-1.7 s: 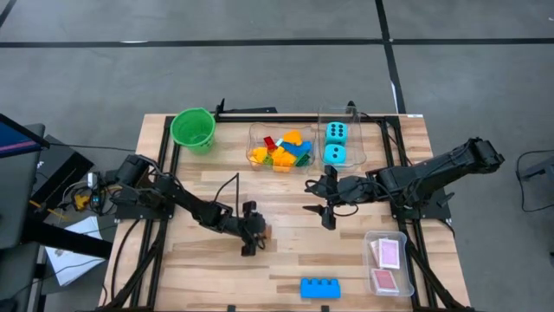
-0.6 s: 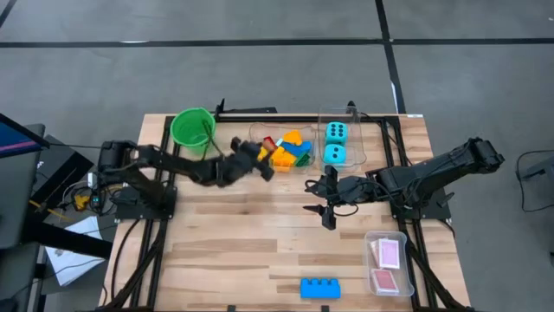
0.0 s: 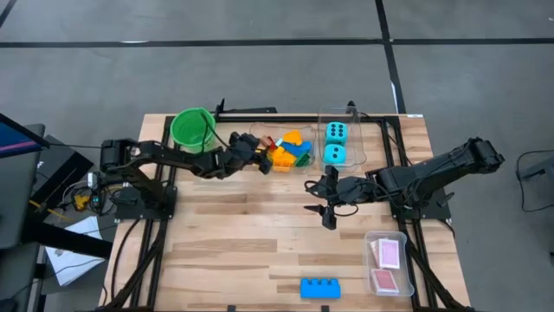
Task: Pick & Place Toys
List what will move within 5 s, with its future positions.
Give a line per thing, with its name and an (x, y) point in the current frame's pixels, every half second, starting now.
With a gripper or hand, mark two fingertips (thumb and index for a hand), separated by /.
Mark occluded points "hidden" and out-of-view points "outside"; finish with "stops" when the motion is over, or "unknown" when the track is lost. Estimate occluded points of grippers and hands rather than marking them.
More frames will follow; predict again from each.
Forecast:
small orange-brown block: (263, 142) (260, 145) (258, 148) stops
robot's left gripper: (262, 139)/(270, 146) (261, 138)/(271, 147) (273, 155)/(280, 165) (267, 205)/(264, 221) (254, 185)/(256, 203) (253, 176)/(257, 198) stops
robot's right gripper: (304, 207)/(306, 192) (304, 207)/(306, 192) (305, 207)/(306, 192) (305, 211)/(307, 196) (293, 247)/(288, 232) (297, 290)/(291, 270) (305, 290)/(306, 272) (302, 283)/(303, 266) (304, 275)/(305, 259) (307, 287)/(306, 270) (314, 296)/(314, 279)

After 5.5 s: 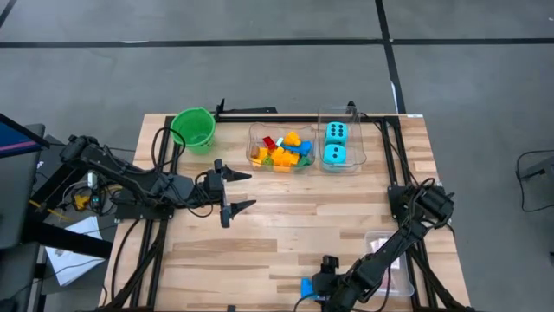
large blue building brick: (320, 289) (320, 285) (318, 280) (315, 268) (306, 241) (298, 221) (292, 218) (285, 207) (283, 206) (281, 204) (272, 195)
robot's left gripper: (252, 176)/(257, 200) (252, 177)/(257, 200) (252, 177)/(256, 201) (255, 187)/(255, 211) (264, 189)/(266, 212) (272, 188)/(274, 210) (274, 196)/(272, 218) (274, 197)/(272, 219) (273, 196)/(273, 211) (273, 202)/(273, 210) (270, 193)/(271, 201)
robot's right gripper: (316, 300)/(316, 278) (311, 290)/(312, 269) (307, 283)/(308, 264) (305, 278)/(305, 262) (294, 241)/(297, 228) (287, 215)/(291, 206) (280, 215)/(284, 205) (271, 203)/(274, 193) (268, 204)/(271, 194) (265, 211)/(269, 197) (269, 220)/(276, 204)

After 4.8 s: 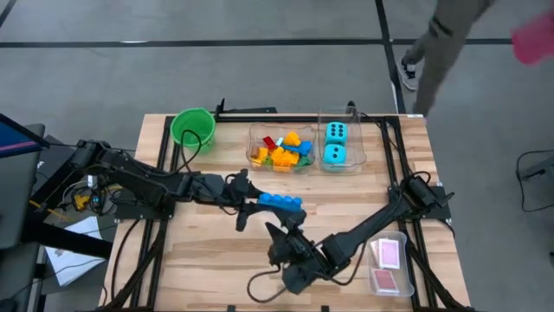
large blue building brick: (280, 203) (261, 184) (268, 159) (271, 144) stops
passerby's hand: outside (485, 130)/(478, 139) (486, 178)/(477, 176) outside outside outside outside outside outside outside outside
robot's left gripper: (272, 198)/(272, 206) (258, 182)/(260, 188) (259, 161)/(263, 167) (268, 142)/(272, 147) (266, 140)/(270, 144) (264, 136)/(269, 142) (266, 131)/(272, 142) (252, 179)/(252, 184) (230, 191)/(230, 191) (224, 187)/(224, 187) (221, 188)/(221, 188)
robot's right gripper: (265, 219)/(270, 204) (281, 236)/(288, 218) (309, 251)/(317, 231) (311, 237)/(320, 219) (309, 239)/(318, 221) (307, 239)/(316, 221) (307, 240)/(316, 221) (311, 239)/(320, 221) (306, 236)/(316, 218) (306, 240)/(315, 221) (307, 242)/(316, 223)

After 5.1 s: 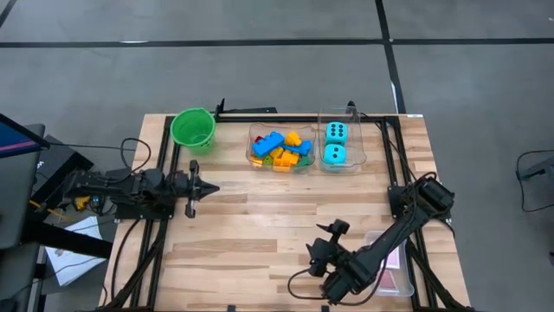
robot's right gripper: (307, 243)/(317, 224) (310, 244)/(321, 226) (283, 246)/(289, 228) (250, 252)/(247, 241) (262, 231)/(261, 231) (292, 201)/(292, 201) (314, 189)/(314, 189) (324, 184)/(324, 184) (325, 179)/(325, 179) (331, 177)/(331, 177) (339, 178)/(339, 178)

